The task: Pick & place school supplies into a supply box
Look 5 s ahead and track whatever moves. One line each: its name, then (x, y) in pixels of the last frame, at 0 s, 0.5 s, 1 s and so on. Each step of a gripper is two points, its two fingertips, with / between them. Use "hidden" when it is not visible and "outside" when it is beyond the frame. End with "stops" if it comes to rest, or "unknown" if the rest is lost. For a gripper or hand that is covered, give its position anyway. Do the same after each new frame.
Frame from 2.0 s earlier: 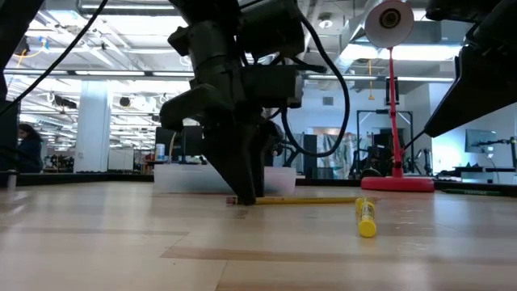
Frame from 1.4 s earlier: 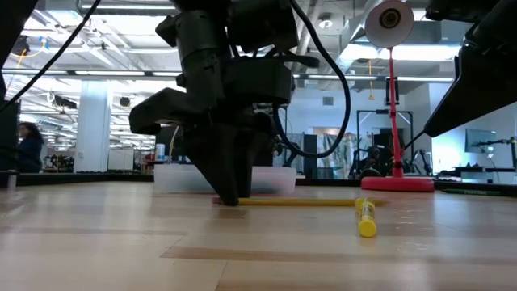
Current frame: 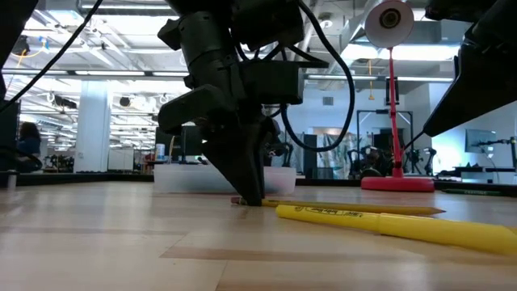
yellow pencil: (338, 206) (345, 207) (342, 206) (337, 205) (348, 205) (363, 205) (351, 197) (347, 196) (347, 196) stops
robot's left gripper: (265, 201)/(262, 203) (280, 195)/(276, 197) (266, 220)/(262, 223) (263, 224)/(262, 224) (279, 218)/(279, 218) (292, 211)/(292, 211) (293, 179)/(293, 180) (290, 165)/(289, 165) (223, 203)/(223, 203) (188, 141)/(188, 141) (157, 83)/(157, 83)
robot's right gripper: (426, 133)/(427, 130) (426, 133)/(427, 130) (426, 136)/(427, 132) (427, 138)/(427, 135) (427, 138)/(427, 135) (446, 144)/(445, 140) (497, 146)/(497, 141) (485, 142)/(486, 138) (410, 176)/(411, 166) (373, 165)/(373, 159) (346, 190)/(344, 187)

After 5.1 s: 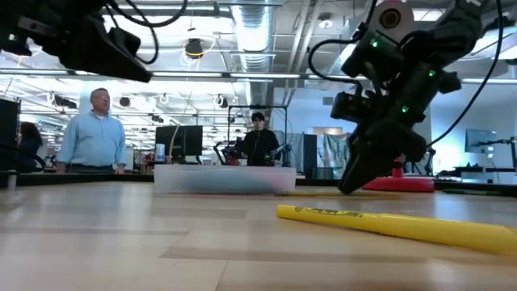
yellow pencil: (342, 194) (344, 195) (346, 195) (350, 197) (358, 198) (353, 191) (338, 177) (302, 151) (250, 118) (229, 150) (228, 171)
robot's left gripper: (152, 77)/(152, 77) (147, 73)/(147, 73) (145, 78)/(145, 78) (141, 87)/(141, 87) (140, 89)/(140, 89) (141, 89)/(141, 89) (142, 89)/(142, 89) (141, 91)/(141, 91) (151, 71)/(151, 71) (146, 74)/(146, 74) (140, 73)/(140, 73)
robot's right gripper: (343, 194)/(340, 191) (350, 204)/(348, 202) (357, 211)/(356, 210) (362, 211)/(362, 211) (367, 204)/(367, 204) (369, 202)/(369, 202) (355, 187)/(355, 187) (303, 143)/(303, 143) (255, 119)/(255, 119) (227, 153)/(227, 153) (232, 155)/(232, 154)

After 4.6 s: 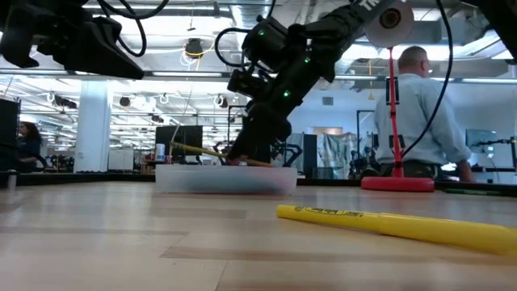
yellow pencil: (225, 156) (229, 175) (231, 186) (231, 186) (231, 186) (231, 186) (231, 186) (231, 186) hidden hidden hidden
yellow highlighter: (399, 227) (399, 227) (399, 227) (399, 227) (399, 227) (399, 227) (399, 227) (399, 227) (400, 227) (399, 225) (384, 217)
robot's left gripper: (144, 75)/(144, 75) (140, 73)/(140, 73) (132, 75)/(132, 75) (135, 65)/(135, 65) (226, 73)/(222, 74) (309, 160)/(288, 168) (322, 182)/(302, 190) (314, 197)/(297, 203) (300, 209)/(287, 214) (290, 218)/(288, 219) (279, 226)/(278, 227)
robot's right gripper: (228, 156)/(228, 156) (232, 155)/(232, 154) (252, 111)/(250, 111) (324, 78)/(320, 79) (387, 89)/(381, 90) (405, 63)/(399, 65) (415, 59)/(408, 62) stops

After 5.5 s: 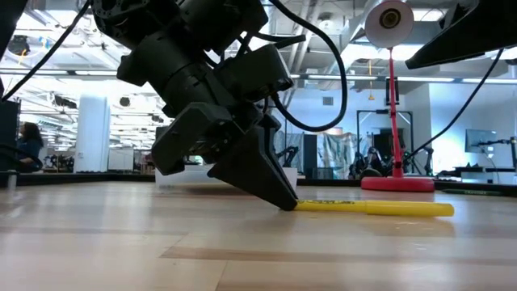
yellow highlighter: (370, 208) (360, 205) (350, 202) (340, 200) (340, 200) (340, 199) (340, 198) (329, 183) (311, 159) (275, 147) (246, 167)
robot's left gripper: (280, 225)/(279, 226) (283, 192)/(282, 193) (281, 155)/(281, 155) (303, 167)/(302, 168) (316, 180)/(311, 185) (311, 207)/(309, 209) (310, 207)/(310, 208) (316, 196)/(316, 197) (317, 173)/(317, 174) (262, 146)/(262, 147) (225, 149)/(225, 151)
robot's right gripper: (416, 62)/(409, 65) (416, 62)/(409, 65) (415, 62)/(408, 66) (401, 71)/(396, 73) (400, 73)/(396, 75) stops

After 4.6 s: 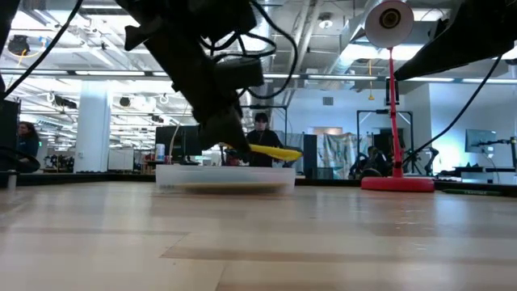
yellow highlighter: (261, 150) (242, 171) (230, 183) stops
robot's left gripper: (250, 147)/(250, 148) (225, 149)/(225, 152) (225, 147)/(226, 155) (234, 98)/(233, 102) (177, 44)/(170, 44) (144, 35)/(137, 31) (143, 37)/(136, 33) stops
robot's right gripper: (401, 75)/(396, 77) (400, 75)/(396, 77) (399, 75)/(395, 77) (375, 95)/(376, 95) (388, 128)/(390, 124) (426, 161)/(431, 157) (450, 168)/(455, 163) (470, 186)/(475, 180) (471, 197)/(475, 192) (469, 197)/(471, 196) (467, 197)/(468, 196)

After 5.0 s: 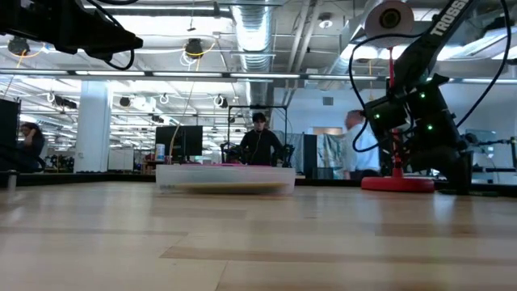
dark green pen: (468, 192) (448, 195) (414, 192) (406, 193) (399, 194) (376, 182) (294, 117) (244, 112) (221, 141) (226, 148) hidden
robot's left gripper: (142, 41)/(135, 37) (142, 41)/(135, 37) (142, 41)/(135, 37) (142, 41)/(135, 37) (142, 41)/(135, 37) (142, 41)/(135, 37) (142, 54)/(137, 53) (141, 72)/(139, 73) (139, 78)/(137, 80) stops
robot's right gripper: (467, 197)/(468, 196) (447, 196)/(447, 196) (409, 192)/(409, 192) (394, 199)/(394, 199) (393, 201)/(393, 201) (376, 189)/(376, 189) (279, 109)/(278, 109) (244, 120)/(244, 120) (217, 142)/(217, 142) (227, 148)/(227, 149) (226, 148)/(227, 148)

